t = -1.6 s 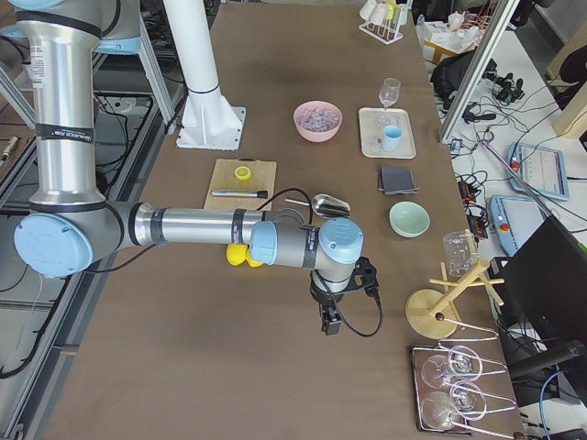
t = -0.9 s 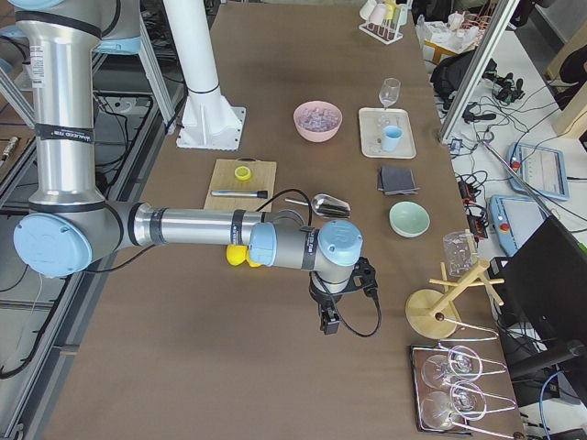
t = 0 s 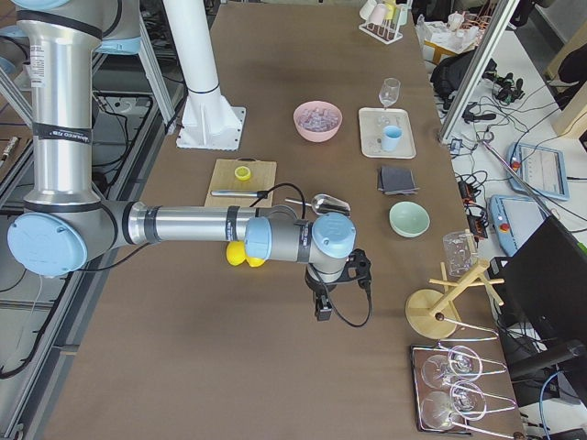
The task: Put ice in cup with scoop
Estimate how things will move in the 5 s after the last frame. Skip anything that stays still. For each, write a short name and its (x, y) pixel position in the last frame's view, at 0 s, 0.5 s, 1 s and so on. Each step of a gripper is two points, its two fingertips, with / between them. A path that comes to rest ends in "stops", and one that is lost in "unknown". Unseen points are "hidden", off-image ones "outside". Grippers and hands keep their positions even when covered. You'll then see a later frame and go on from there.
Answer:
metal ice scoop: (325, 206) (325, 206) (325, 206) (325, 206) (325, 206) (325, 206) (325, 206) (326, 196) (327, 182) (328, 169) (325, 156)
robot's left gripper: outside/(319, 5) (321, 7)/(321, 15) (327, 29)/(322, 36) (325, 52)/(314, 56) (321, 63)/(307, 63) (317, 82)/(299, 82) (322, 90)/(304, 90) (331, 100)/(312, 100) (332, 104)/(313, 104) (330, 106)/(311, 107) (330, 109)/(311, 109)
robot's right gripper: (313, 282)/(318, 314) (327, 229)/(329, 256) (317, 193)/(315, 216) (301, 186)/(299, 205) (298, 190)/(295, 209) (297, 193)/(294, 212) (297, 196)/(294, 213) (295, 204)/(295, 208) (295, 190)/(294, 194) (298, 178)/(299, 182) (302, 171)/(306, 174)

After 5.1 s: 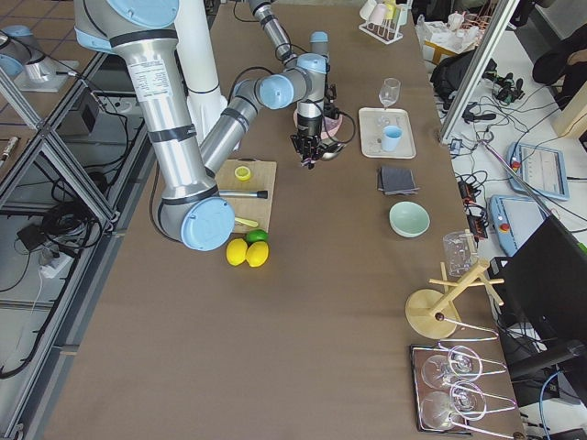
metal ice scoop: (324, 152) (327, 141) (330, 130) (327, 124) (322, 121) stops
robot's right gripper: (305, 167)/(310, 169) (313, 162)/(319, 163) (324, 146)/(331, 147) (326, 135)/(332, 136) (318, 135)/(324, 136) (316, 135)/(322, 135) (320, 130)/(325, 131) (318, 125)/(323, 126) stops

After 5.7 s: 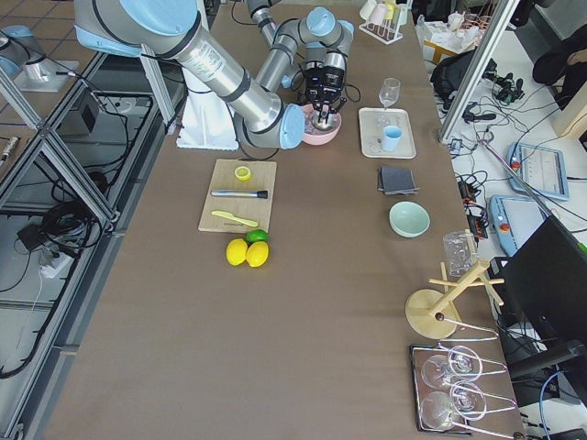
robot's right gripper: (319, 124)/(324, 125) (318, 126)/(324, 127) (319, 128)/(325, 129) (321, 130)/(326, 131) (323, 136)/(328, 136) (320, 139)/(326, 140) (318, 139)/(323, 140) (319, 141)/(324, 142) (317, 138)/(322, 139) (311, 135)/(316, 136) (305, 138)/(310, 139)

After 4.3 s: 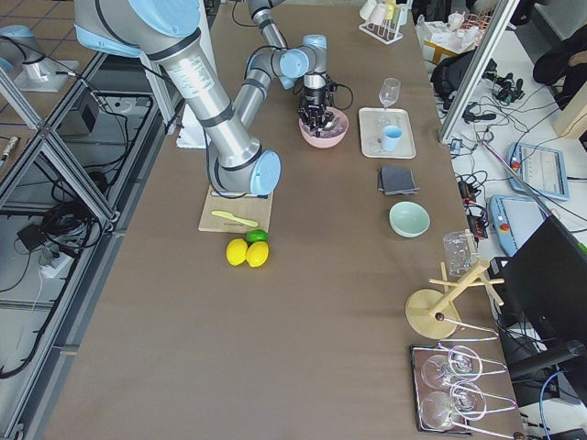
metal ice scoop: (326, 124) (320, 125) (316, 126) (317, 126) (319, 126) (321, 126) (322, 126) (323, 126) (324, 122) (325, 118) (338, 118)
robot's right gripper: (313, 136)/(317, 137) (308, 136)/(312, 137) (301, 139)/(306, 140) (301, 139)/(306, 140) (303, 138)/(309, 139) (306, 137)/(311, 138) (308, 136)/(313, 137) (307, 138)/(312, 139) (310, 139)/(314, 140) (312, 136)/(316, 137) (312, 129)/(317, 131)

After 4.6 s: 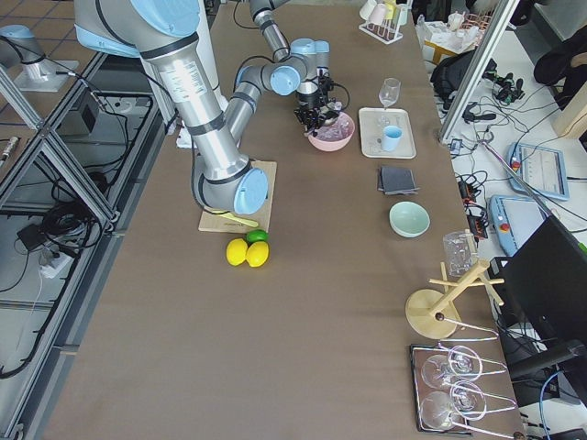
metal ice scoop: (326, 117) (342, 118) (357, 118) (370, 120) (372, 127) (375, 129) (372, 125) (370, 122) (370, 120) (366, 133) (359, 157)
robot's left gripper: (329, 123)/(310, 123) (329, 123)/(309, 123) (328, 122)/(309, 121) (328, 113)/(308, 112) (327, 95)/(308, 95) (335, 82)/(318, 84) (342, 72)/(327, 77) (343, 55)/(332, 63) (337, 27)/(331, 35) (326, 11)/(325, 17) (325, 6)/(325, 12)
robot's right gripper: (311, 135)/(315, 136) (318, 128)/(323, 130) (340, 129)/(344, 131) (346, 141)/(349, 144) (344, 140)/(347, 144) (351, 130)/(353, 133) (354, 127)/(357, 130) (348, 121)/(351, 124) (348, 120)/(352, 123) (352, 123)/(356, 126) (337, 148)/(341, 152)

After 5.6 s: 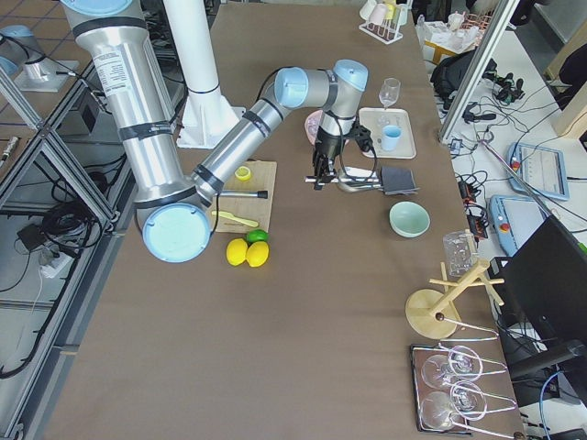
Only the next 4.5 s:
metal ice scoop: (351, 182) (347, 199) (342, 214) (332, 219) (329, 224) (330, 228) (330, 228) (330, 228) hidden hidden
robot's right gripper: (315, 184)/(317, 189) (313, 210)/(314, 216) (309, 214)/(308, 219) (300, 217)/(300, 222) (298, 221)/(298, 225) (299, 226)/(298, 231) (300, 217)/(299, 234) (311, 201)/(308, 223) (336, 218)/(336, 244) (335, 262)/(337, 294)

